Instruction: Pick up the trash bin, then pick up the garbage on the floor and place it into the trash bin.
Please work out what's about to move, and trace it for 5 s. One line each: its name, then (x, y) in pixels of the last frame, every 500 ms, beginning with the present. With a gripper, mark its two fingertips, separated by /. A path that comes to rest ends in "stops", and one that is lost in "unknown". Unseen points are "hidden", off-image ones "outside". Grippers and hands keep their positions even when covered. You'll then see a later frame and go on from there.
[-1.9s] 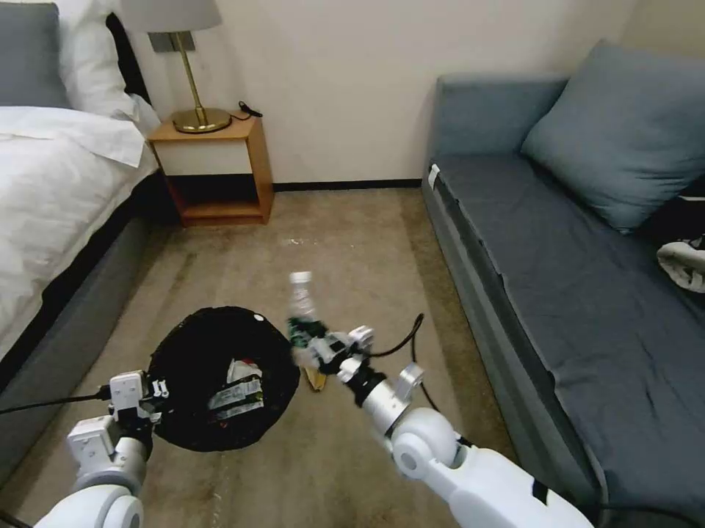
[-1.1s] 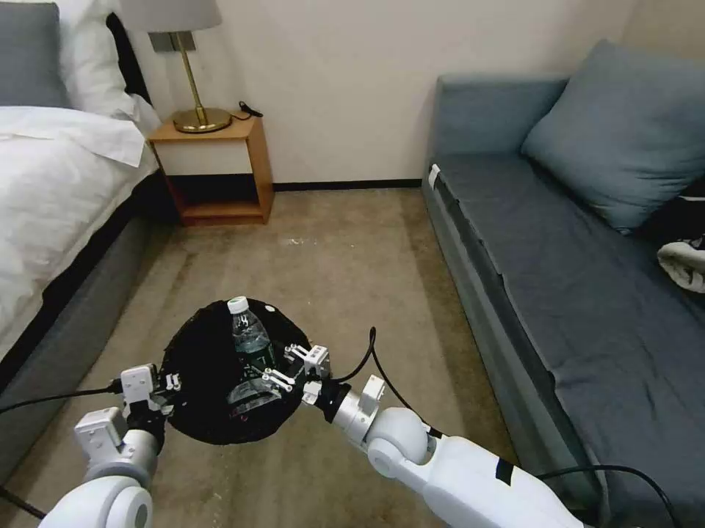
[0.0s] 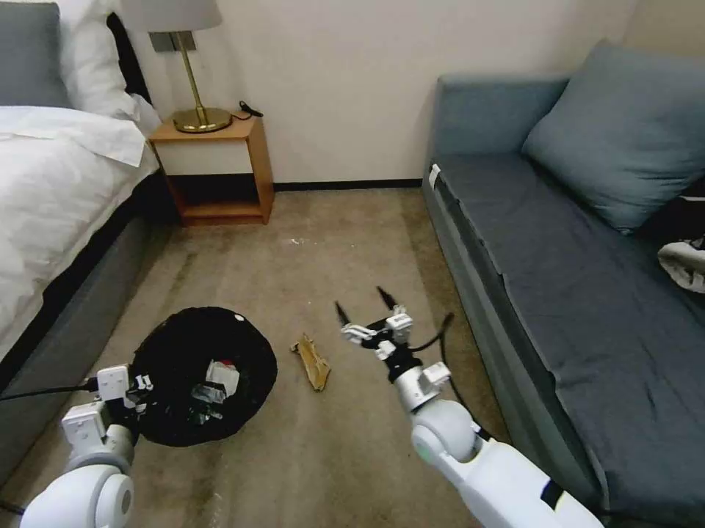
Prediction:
trash bin with black liner: (204, 376) (190, 380) (183, 380) (182, 376) (183, 377) (183, 381) (185, 382) (188, 384) (190, 388) stops
clear plastic bottle with green label: (205, 403) (191, 406) (185, 405) (185, 403) (186, 403) (185, 406) (188, 407) (190, 409) (192, 414) stops
crumpled brown paper: (312, 362) (312, 362) (311, 369) (308, 382) (308, 399) (306, 419) (306, 425) (305, 431) (305, 432) (305, 432) (307, 413)
robot's left gripper: (141, 362)/(142, 362) (127, 367)/(129, 366) (121, 368)/(122, 367) (121, 363)/(123, 363) (123, 362)/(125, 362) (122, 366)/(124, 365) (122, 364)/(123, 364) (126, 369)/(128, 369) (126, 375)/(128, 375) stops
robot's right gripper: (385, 288)/(343, 302) (417, 301)/(375, 320) (411, 308)/(370, 327) (403, 308)/(363, 326) (400, 306)/(361, 325) (388, 307)/(350, 328) (367, 328)/(332, 351) (337, 380)/(306, 407) (329, 399)/(297, 425) (320, 412)/(294, 434) (315, 425)/(306, 433)

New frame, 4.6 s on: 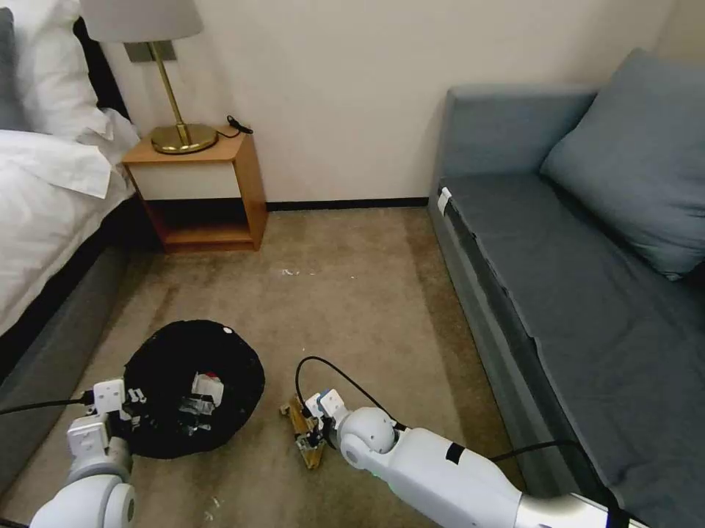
trash bin with black liner: (193, 389) (194, 389) (195, 388) (203, 387) (217, 384) (231, 381) (227, 376) (210, 369) (217, 390) (226, 379) (231, 373)
clear plastic bottle with green label: (195, 415) (196, 415) (197, 415) (205, 415) (219, 415) (233, 416) (235, 407) (225, 392) (228, 401) (227, 393) (226, 388)
crumpled brown paper: (305, 432) (307, 408) (310, 385) (292, 376) (260, 378) (229, 380) (221, 382) (210, 380) (215, 399) (218, 392) (221, 385)
robot's left gripper: (131, 375)/(133, 375) (131, 377)/(133, 377) (132, 376)/(134, 375) (141, 381)/(143, 380) (163, 378)/(164, 378) (174, 372)/(175, 372) (169, 369)/(170, 369) (156, 378)/(157, 377) (161, 412)/(162, 411) (155, 424)/(169, 405) (131, 401)/(168, 363)
robot's right gripper: (319, 415)/(297, 435) (314, 428)/(309, 433) (316, 401)/(316, 401) (310, 325)/(310, 325) (243, 347)/(243, 347) (250, 364)/(244, 370) (267, 321)/(241, 346) (381, 256)/(338, 272) (447, 265)/(399, 269) (457, 273)/(407, 276) (465, 274)/(415, 276)

